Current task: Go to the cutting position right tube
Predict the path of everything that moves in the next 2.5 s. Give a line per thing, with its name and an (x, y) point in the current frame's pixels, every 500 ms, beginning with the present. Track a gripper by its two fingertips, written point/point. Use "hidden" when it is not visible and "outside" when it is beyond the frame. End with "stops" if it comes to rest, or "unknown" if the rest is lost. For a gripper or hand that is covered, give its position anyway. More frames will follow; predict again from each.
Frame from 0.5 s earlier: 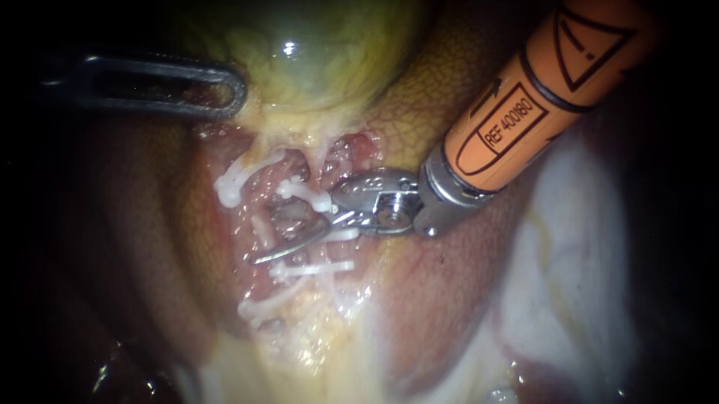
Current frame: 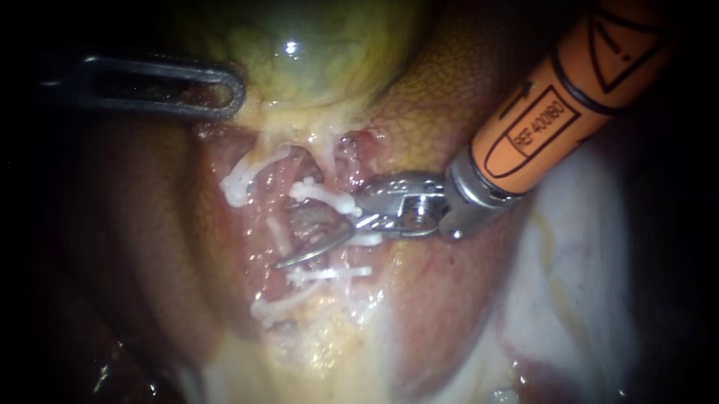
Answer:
right gripper: (276, 266)/(291, 210) (302, 268)/(297, 212) (307, 272)/(288, 222) (283, 277)/(256, 242) (284, 278)/(244, 221) (280, 275)/(237, 214)

